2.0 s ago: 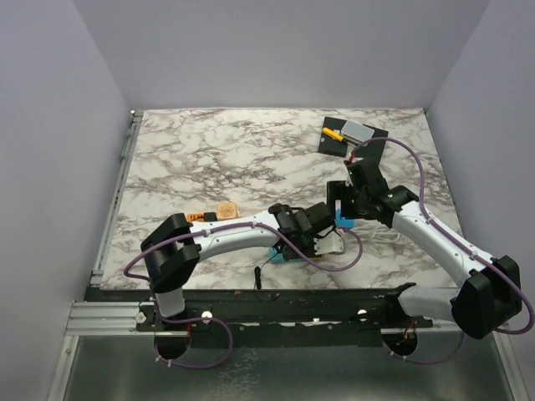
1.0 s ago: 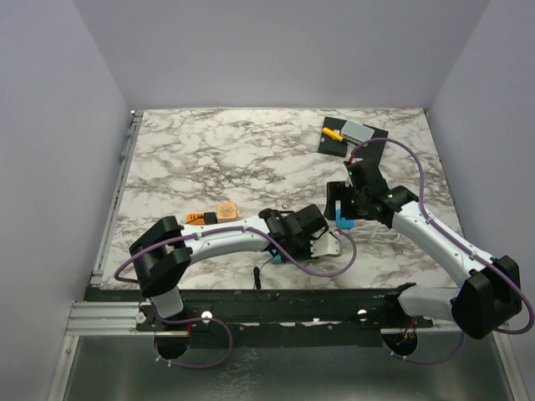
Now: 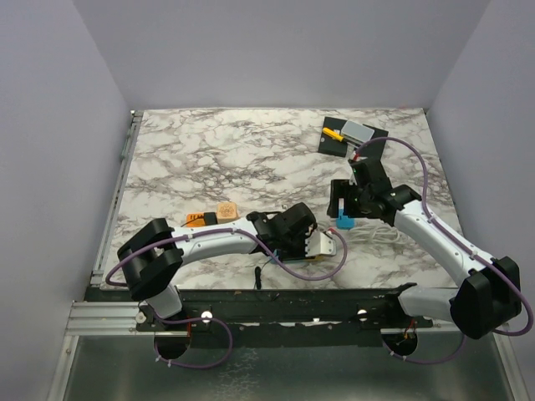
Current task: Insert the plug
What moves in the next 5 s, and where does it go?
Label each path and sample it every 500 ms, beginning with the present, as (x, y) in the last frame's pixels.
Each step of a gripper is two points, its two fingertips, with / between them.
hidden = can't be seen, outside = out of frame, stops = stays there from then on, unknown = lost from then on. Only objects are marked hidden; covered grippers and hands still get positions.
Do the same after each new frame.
robot's left gripper: (292, 253)/(292, 260) (293, 253)/(292, 260) (293, 251)/(293, 259) (282, 249)/(282, 262) (277, 246)/(280, 262) (281, 240)/(286, 255) (284, 246)/(287, 255) (286, 245)/(289, 253) (286, 244)/(290, 256) (290, 247)/(291, 252) (288, 247)/(289, 252)

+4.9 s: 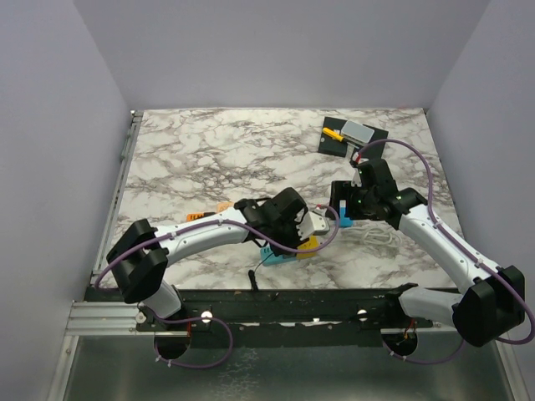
robot's left gripper: (289, 248)/(290, 252) (288, 247)/(289, 251) (287, 244)/(288, 248) (287, 241)/(289, 248) (277, 218)/(285, 245) (255, 247)/(260, 276) (250, 226)/(256, 254) (256, 214)/(261, 244) (260, 197)/(264, 228) (258, 176)/(271, 208) (255, 179)/(267, 210)

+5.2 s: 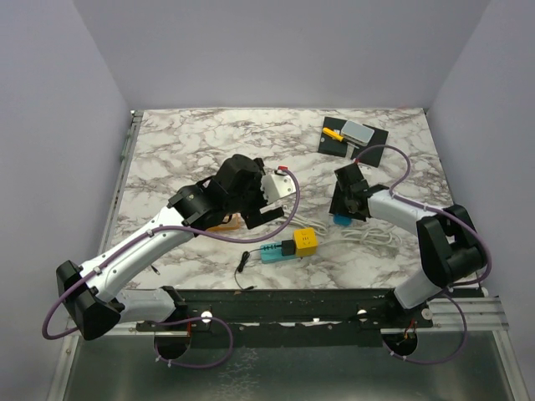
blue square plug: (343, 216) (339, 215) (339, 215) hidden hidden hidden (324, 180) (310, 177) (304, 181) (300, 194) (298, 206)
robot's left gripper: (254, 180)/(266, 212) (254, 181)/(267, 212) (269, 181)/(280, 213) (270, 180)/(281, 212) (270, 180)/(281, 212) (271, 177)/(283, 209) (280, 165)/(289, 199) (297, 171)/(302, 207) (296, 173)/(299, 207) (289, 179)/(286, 209) (299, 190)/(289, 211)
robot's right gripper: (336, 211)/(353, 214) (336, 207)/(349, 209) (333, 203)/(354, 208) (327, 218)/(353, 222) (333, 217)/(351, 219) (333, 214)/(349, 216) (318, 188)/(332, 188) (307, 189)/(317, 185) (304, 194)/(311, 189) (303, 210)/(307, 204) (300, 219)/(304, 213)

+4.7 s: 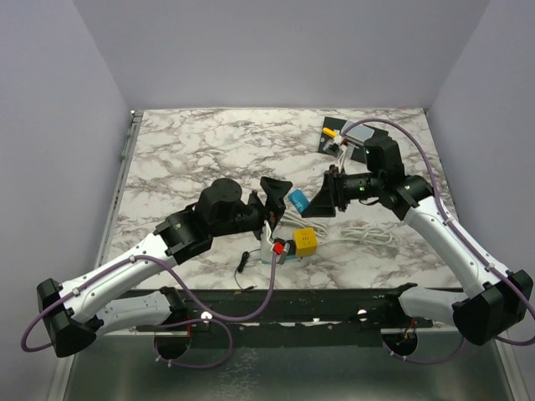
blue square plug: (299, 201) (297, 209) (298, 204) (311, 182) (315, 168) (312, 157) (306, 157) (302, 164) (300, 170) stops
robot's left gripper: (293, 186)/(284, 213) (294, 201)/(291, 207) (297, 201)/(296, 206) (303, 186)/(304, 192) (308, 169)/(309, 174) (308, 167)/(309, 172) (275, 140)/(295, 179) (278, 136)/(290, 176) (303, 157)/(302, 195) (300, 162)/(300, 183) (303, 159)/(304, 184)
robot's right gripper: (302, 213)/(307, 207) (300, 219)/(304, 213) (299, 211)/(308, 196) (316, 206)/(320, 174) (316, 187)/(317, 160) (309, 160)/(309, 155) (308, 154)/(309, 150) (299, 167)/(300, 164) (296, 173)/(297, 170) (297, 176)/(298, 173) (295, 172)/(298, 167)

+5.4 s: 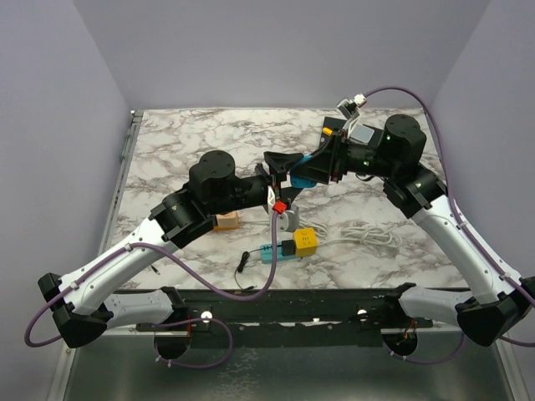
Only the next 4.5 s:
blue square plug: (303, 172) (302, 173) (305, 183) (312, 199) (317, 209) (317, 214) (307, 216) (302, 211) (301, 209) (298, 205)
robot's left gripper: (304, 160)/(304, 185) (302, 159)/(303, 184) (294, 156)/(298, 196) (271, 186)/(283, 221) (279, 214)/(285, 246) (293, 194)/(299, 225) (284, 184)/(282, 215) (304, 188)/(296, 220) (305, 187)/(298, 219) (305, 184)/(304, 206)
robot's right gripper: (291, 171)/(293, 167) (287, 173)/(288, 171) (290, 184)/(290, 181) (303, 206)/(304, 201) (311, 202)/(313, 198) (313, 208)/(315, 205) (299, 213)/(299, 210) (295, 207)/(295, 203) (292, 202)/(292, 200) (286, 201)/(287, 197)

